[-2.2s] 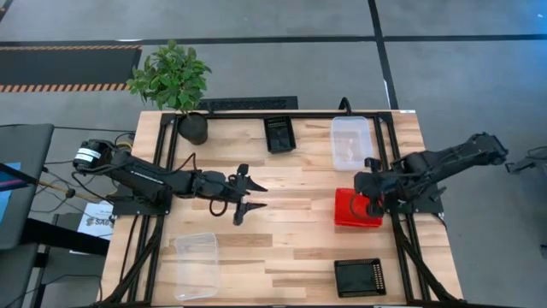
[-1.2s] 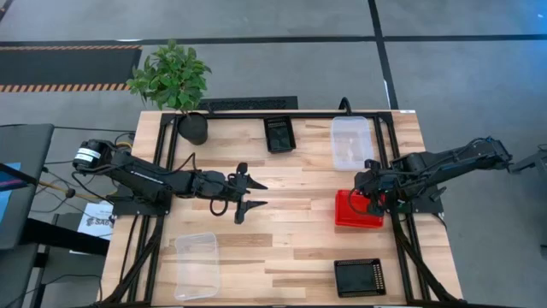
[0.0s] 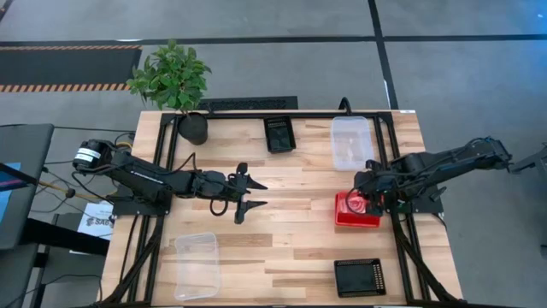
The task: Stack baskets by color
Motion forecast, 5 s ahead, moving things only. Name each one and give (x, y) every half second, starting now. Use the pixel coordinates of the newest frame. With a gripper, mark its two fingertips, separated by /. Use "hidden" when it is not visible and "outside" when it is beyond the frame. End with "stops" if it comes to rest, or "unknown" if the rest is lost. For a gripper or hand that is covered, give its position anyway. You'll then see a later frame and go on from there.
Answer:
robot's right gripper: (358, 196)/(358, 193) (358, 197)/(358, 195) (357, 199)/(357, 193) (355, 197)/(356, 187) (358, 202)/(358, 201) (360, 204)/(360, 203) (359, 194)/(359, 194) (356, 199)/(356, 199) (357, 191)/(358, 183) (355, 196)/(356, 183) (355, 192)/(355, 191)

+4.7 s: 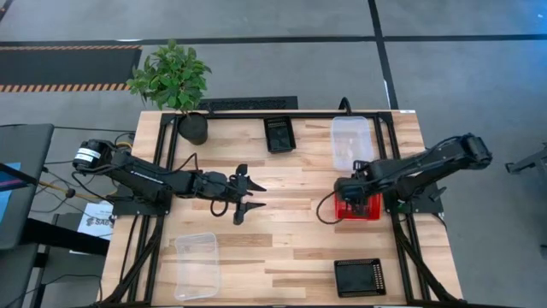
robot's right gripper: (355, 196)/(355, 186) (355, 194)/(354, 193) (350, 199)/(350, 198) (351, 204)/(350, 195) (353, 199)/(353, 196) (355, 201)/(355, 201) (350, 205)/(350, 205) (347, 234)/(347, 233) (350, 250)/(350, 248) (350, 254)/(350, 249) (355, 263)/(354, 249)

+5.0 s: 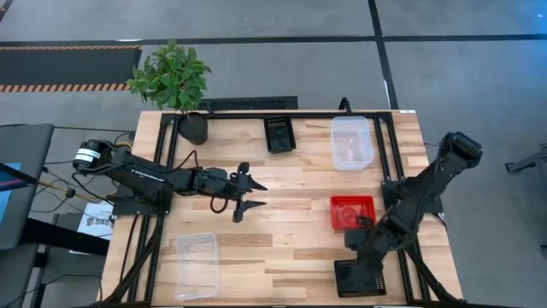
black plastic basket: (360, 277) (357, 275) (354, 274) (335, 236) (306, 174) (281, 124) (279, 124) (279, 129) (279, 132) stops
robot's left gripper: (267, 190)/(267, 203) (268, 190)/(267, 202) (268, 190)/(267, 202) (268, 190)/(267, 202) (259, 168)/(264, 179) (262, 164)/(267, 176) (261, 166)/(265, 178) (261, 166)/(265, 178) (261, 166)/(265, 178) (263, 169)/(266, 181) (271, 158)/(276, 168)
robot's right gripper: (355, 263)/(354, 249) (360, 270)/(359, 256) (359, 262)/(359, 260) (331, 243)/(331, 242) (300, 165)/(301, 164) (290, 124)/(291, 124) (289, 125)/(290, 125) (290, 128)/(292, 127) (287, 129)/(294, 128) (292, 127)/(302, 123) (311, 127)/(322, 120)

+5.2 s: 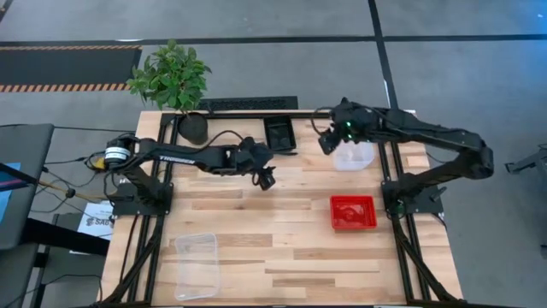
clear plastic container: (197, 266) (197, 266) (197, 266) (197, 266) (197, 267) (206, 259) (245, 226) (260, 197) (263, 189) (264, 188) (270, 181)
robot's left gripper: (269, 157)/(275, 167) (248, 192)/(248, 204) (220, 226)/(221, 239) (198, 231)/(200, 242) (211, 225)/(212, 237) (215, 230)/(215, 231) (250, 189)/(250, 189) (253, 167)/(253, 167) (254, 158)/(254, 158) (256, 159)/(256, 159) (261, 162)/(263, 166)
robot's right gripper: (320, 134)/(330, 125) (325, 178)/(331, 166) (312, 203)/(313, 187) (307, 207)/(308, 191) (313, 210)/(313, 195) (314, 212)/(315, 197) (314, 211)/(318, 197) (294, 182)/(300, 167) (271, 177)/(279, 164) (277, 179)/(283, 170) (283, 178)/(283, 177)

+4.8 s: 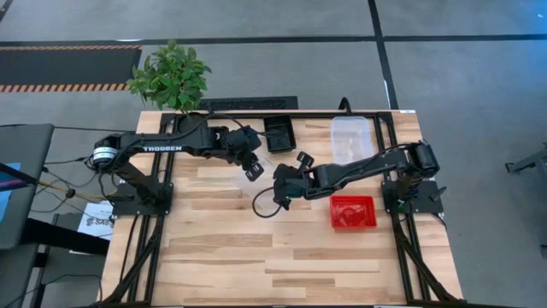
clear plastic container: (264, 187) (279, 172) (335, 126) (351, 127) (352, 129) (355, 130) (355, 133) (355, 137) stops
robot's left gripper: (258, 160)/(258, 160) (255, 141)/(261, 153) (246, 154)/(251, 167) (247, 163)/(251, 175) stops
robot's right gripper: (281, 175)/(282, 174) (299, 168)/(299, 167) (359, 127)/(359, 127) (371, 125)/(371, 125) (368, 129)/(368, 129) (372, 128)/(372, 128) (375, 134)/(375, 134) (370, 138)/(373, 138) (366, 136)/(377, 135) (373, 134)/(378, 134) (373, 134)/(374, 134)

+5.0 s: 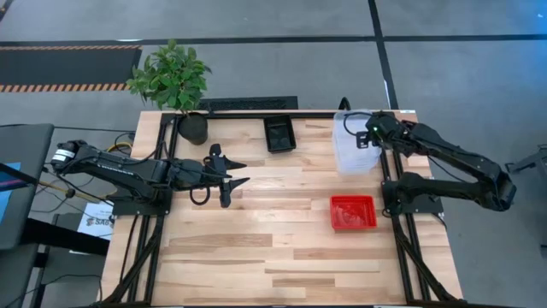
robot's left gripper: (247, 166)/(250, 177) (247, 166)/(250, 178) (247, 166)/(250, 177) (241, 160)/(244, 170) (224, 162)/(226, 171) (212, 163)/(214, 172) (213, 168)/(214, 178) stops
robot's right gripper: (373, 134)/(374, 134) (371, 134)/(377, 134) (349, 140)/(357, 136) (329, 170)/(329, 167) (329, 171)/(329, 171) (329, 174)/(329, 173) (330, 171)/(330, 170) (339, 175)/(339, 175) (339, 180)/(339, 179) stops

